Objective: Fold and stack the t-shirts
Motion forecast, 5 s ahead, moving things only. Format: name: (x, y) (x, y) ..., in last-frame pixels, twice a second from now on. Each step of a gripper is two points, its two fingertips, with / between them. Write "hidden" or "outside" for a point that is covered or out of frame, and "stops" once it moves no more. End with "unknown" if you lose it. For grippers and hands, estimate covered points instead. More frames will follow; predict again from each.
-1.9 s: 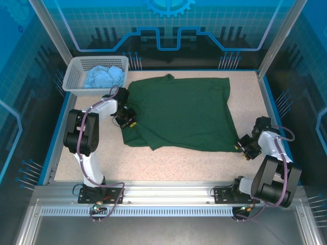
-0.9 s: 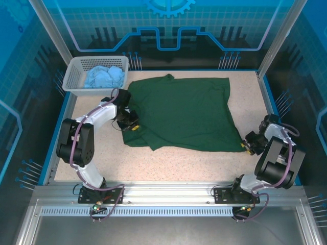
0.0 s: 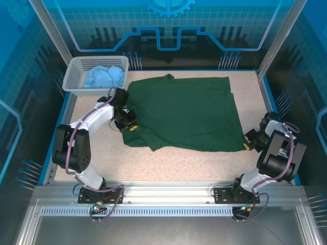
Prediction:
dark green t-shirt: (181, 114) (179, 116) (178, 119) (176, 120) (177, 116) (178, 111) stops
robot's left gripper: (128, 125)/(128, 125) (125, 131)/(125, 131) (118, 162)/(119, 162) (123, 162)/(124, 162) (126, 128)/(126, 128) (125, 111)/(125, 111) (122, 111)/(124, 111) (122, 102)/(128, 100) (117, 141)/(129, 134) (124, 144)/(131, 138) (122, 133)/(123, 133)
robot's right gripper: (248, 147)/(248, 147) (249, 138)/(249, 138) (243, 140)/(243, 140) (246, 151)/(246, 152) (247, 134)/(247, 134) (246, 126)/(246, 126) (244, 121)/(244, 121) (243, 117)/(247, 120) (236, 129)/(243, 136) (236, 133)/(242, 140) (240, 136)/(241, 137)

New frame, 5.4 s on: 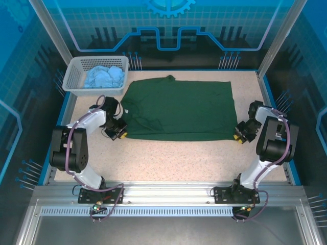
robot's left gripper: (116, 134)/(116, 134) (104, 126)/(112, 122) (129, 132)/(134, 130) (112, 132)/(117, 130) (110, 127)/(117, 125) (132, 134)/(136, 133) (126, 139)/(130, 138) (124, 140)/(129, 139) (123, 140)/(128, 139) (121, 140)/(126, 139) (117, 140)/(123, 139)
robot's right gripper: (239, 140)/(241, 142) (243, 135)/(249, 143) (230, 137)/(236, 142) (232, 136)/(243, 146) (232, 130)/(246, 142) (173, 111)/(180, 113) (160, 118)/(167, 118) (158, 122)/(164, 122) (159, 123)/(161, 123) (160, 123)/(160, 123) (163, 122)/(164, 122)

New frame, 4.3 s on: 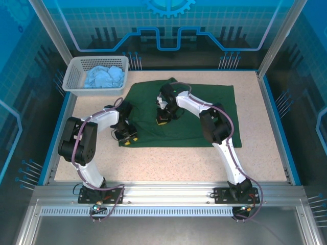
dark green t-shirt: (179, 115) (178, 116) (176, 116) (175, 116) (175, 117) (174, 121) (177, 128) stops
robot's left gripper: (122, 140)/(127, 139) (118, 140)/(123, 139) (116, 140)/(122, 139) (118, 119)/(127, 118) (128, 137)/(135, 136) (119, 146)/(127, 145) (112, 137)/(124, 134) (122, 106)/(136, 101) (121, 116)/(135, 111) (119, 116)/(134, 112) (117, 114)/(132, 110)
robot's right gripper: (160, 123)/(160, 123) (161, 122)/(162, 122) (164, 120)/(169, 121) (186, 117)/(191, 119) (198, 143)/(203, 145) (197, 148)/(202, 151) (198, 146)/(209, 152) (180, 82)/(190, 88) (171, 80)/(178, 86) (166, 85)/(173, 89) (166, 88)/(167, 88)

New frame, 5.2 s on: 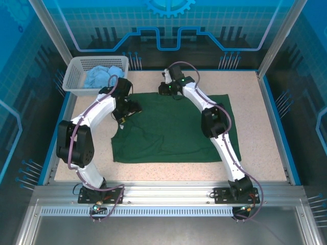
robot's left gripper: (116, 115)/(131, 111) (112, 121)/(125, 112) (120, 112)/(131, 103) (126, 107)/(138, 102) (134, 105)/(145, 101) (140, 104)/(148, 103) (141, 105)/(146, 104) (140, 106)/(147, 105) (142, 106)/(146, 106) (144, 105)/(144, 105) (146, 100)/(146, 100)
robot's right gripper: (160, 90)/(161, 90) (149, 113)/(150, 113) (152, 128)/(156, 125) (160, 114)/(169, 112) (201, 97)/(210, 102) (201, 96)/(211, 100) (203, 96)/(212, 100) (202, 96)/(211, 100) (203, 96)/(211, 100) (205, 96)/(213, 100) (211, 90)/(218, 94)

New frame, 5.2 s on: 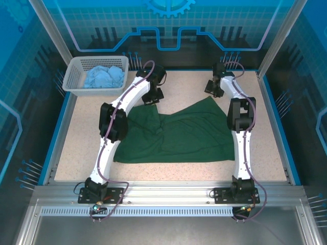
dark green t-shirt: (176, 134) (176, 134) (176, 134) (176, 134) (175, 133) (174, 129) (173, 126) (173, 124) (173, 126) (174, 130) (175, 134)
robot's left gripper: (147, 99)/(147, 99) (146, 101)/(146, 101) (146, 99)/(146, 99) (145, 99)/(145, 99) (144, 98)/(145, 98) (137, 79)/(137, 79) (135, 62)/(136, 62) (138, 62)/(138, 62) (139, 72)/(139, 72) (131, 85)/(131, 85) (124, 112)/(124, 112)
robot's right gripper: (210, 91)/(217, 93) (210, 93)/(214, 94) (211, 93)/(214, 95) (211, 95)/(213, 96) (212, 96)/(212, 96) (225, 95)/(225, 95) (230, 95)/(230, 95) (232, 96)/(232, 96) (233, 96)/(234, 96) (234, 106)/(234, 106) (238, 111)/(238, 111)

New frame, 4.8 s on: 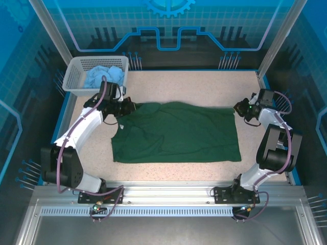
robot's left gripper: (126, 106)/(126, 106) (120, 117)/(121, 117) (98, 112)/(106, 110) (128, 107)/(130, 107) (122, 110)/(124, 110) (117, 111)/(122, 110) (133, 101)/(142, 99) (141, 108)/(149, 105) (142, 115)/(148, 114) (147, 115)/(150, 114) (144, 118)/(152, 117)
robot's right gripper: (237, 108)/(237, 108) (237, 115)/(238, 117) (240, 113)/(243, 119) (217, 108)/(220, 111) (223, 112)/(226, 115) (225, 102)/(231, 108) (204, 85)/(211, 90) (194, 97)/(201, 101) (193, 98)/(200, 102) (191, 99)/(197, 103) (190, 100)/(197, 104)

